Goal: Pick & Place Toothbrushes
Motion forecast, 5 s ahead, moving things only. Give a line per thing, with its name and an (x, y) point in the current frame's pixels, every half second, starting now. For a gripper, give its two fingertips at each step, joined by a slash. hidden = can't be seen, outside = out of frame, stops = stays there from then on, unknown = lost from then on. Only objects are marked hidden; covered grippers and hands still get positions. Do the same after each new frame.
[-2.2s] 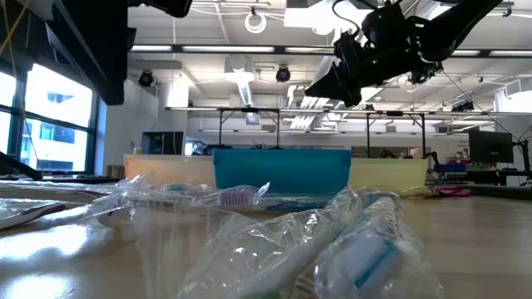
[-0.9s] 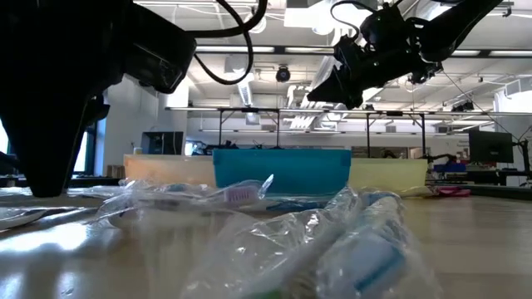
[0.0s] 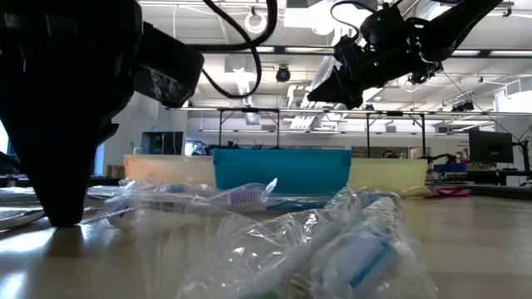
wrapped purple toothbrush: (140, 210) (134, 210) (125, 123) (169, 36) (209, 35) (202, 40) (194, 46) (187, 49) (186, 50) (183, 55) (175, 61)
robot's left gripper: (66, 225)/(64, 227) (57, 227)/(56, 228) (85, 137)/(85, 134) (150, 51)/(150, 45) (196, 50)/(197, 47) (202, 78)/(202, 75) (201, 73)/(201, 71) (186, 74)/(186, 72) (184, 75)/(184, 74) (181, 79)/(180, 78) (179, 81)/(179, 79)
robot's right gripper: (308, 98)/(308, 98) (308, 98)/(308, 98) (307, 95)/(307, 95) (308, 95)/(308, 95) (309, 97)/(309, 97) (309, 97)/(309, 97) (308, 96)/(308, 96) (298, 68)/(298, 68) (298, 67)/(298, 67) (296, 63)/(296, 63) (295, 51)/(295, 51)

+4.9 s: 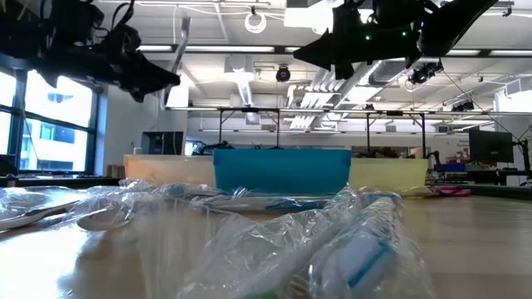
wrapped purple toothbrush: (175, 61) (175, 61) (176, 61) (178, 57) (181, 55) stops
robot's left gripper: (180, 81)/(179, 79) (180, 79)/(180, 77) (180, 80)/(179, 78) (183, 69)/(182, 66) (187, 77)/(186, 75) stops
robot's right gripper: (295, 54)/(295, 54) (283, 51)/(283, 52) (257, 55)/(257, 55) (252, 47)/(252, 47) (245, 37)/(245, 37) (226, 54)/(226, 54) (225, 54)/(225, 55) (213, 41)/(214, 45) (208, 44)/(213, 57) (192, 45)/(197, 58) (188, 39)/(193, 54)

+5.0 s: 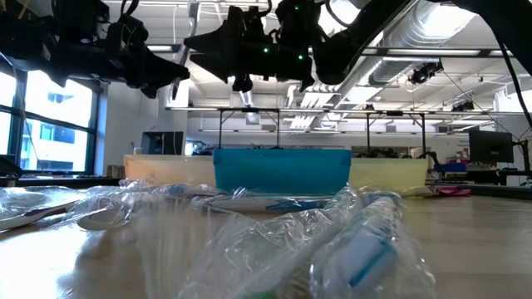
wrapped purple toothbrush: (185, 54) (184, 48) (193, 52) (196, 55) (196, 57) (196, 61) (197, 62) (200, 67) (214, 81) (261, 80) (298, 98)
robot's left gripper: (189, 74)/(188, 71) (189, 65)/(188, 63) (199, 72)/(198, 70) (201, 76)/(200, 73) (201, 80)/(200, 76) (202, 83)/(200, 76) (203, 85)/(200, 76) (201, 95)/(198, 89) (184, 94)/(182, 88) (165, 92)/(164, 85) (161, 94)/(160, 87)
robot's right gripper: (188, 39)/(193, 54) (187, 38)/(193, 52) (186, 39)/(192, 53) (189, 53)/(191, 57) (189, 56)/(190, 58) (189, 59)/(190, 60) (192, 61)/(193, 62) (193, 65)/(194, 66) (206, 78)/(207, 80) (251, 79)/(252, 80) (304, 93)/(305, 93)

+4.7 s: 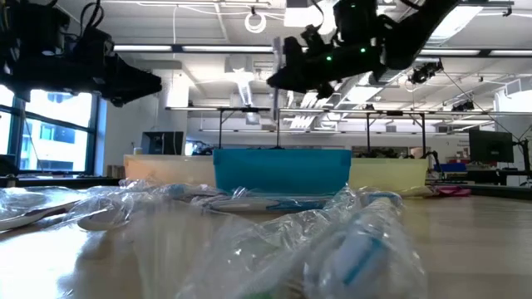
wrapped purple toothbrush: (277, 80) (309, 107) (340, 135) (366, 157) hidden hidden hidden hidden hidden hidden hidden
robot's right gripper: (270, 82)/(272, 83) (316, 106)/(318, 106) (345, 142)/(347, 143) (356, 156)/(364, 157) (340, 145)/(352, 147) (316, 124)/(321, 126) (302, 103)/(303, 103) stops

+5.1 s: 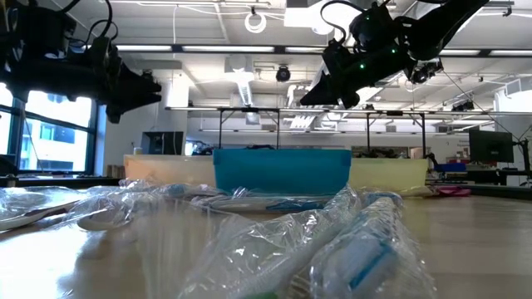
robot's left gripper: (161, 97)/(161, 88) (161, 96)/(161, 88) (162, 90)/(161, 81) (160, 100)/(160, 97) (154, 103)/(154, 103) (153, 124)/(153, 124) (140, 139)/(140, 139) (137, 148)/(136, 147) (138, 149)/(135, 146) (126, 176)/(123, 175) (122, 195)/(119, 196)

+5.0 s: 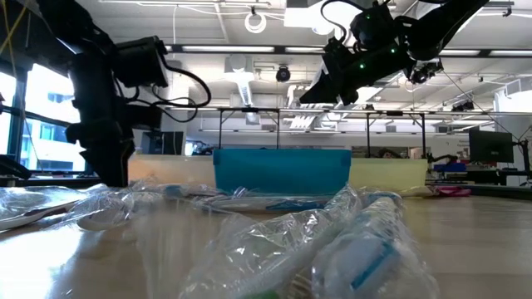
wrapped blue and white toothbrush: (133, 189) (136, 189) (136, 189) (124, 190) (127, 168) (135, 140) (148, 113) (169, 90) (185, 88) (192, 116) (190, 136)
pale orange plastic bin: (174, 173) (180, 173) (185, 173) stops
teal plastic bin: (282, 174) (291, 174) (299, 174) stops
pale yellow plastic bin: (385, 177) (390, 177) (395, 177) stops
robot's left gripper: (122, 195)/(119, 196) (121, 198)/(117, 199) (108, 198)/(107, 197) (97, 196)/(96, 196) (99, 182)/(97, 181) (114, 151)/(113, 151) (136, 107)/(135, 107) (180, 70)/(181, 70) (176, 102)/(177, 102) (184, 122)/(185, 122) (180, 138)/(181, 137)

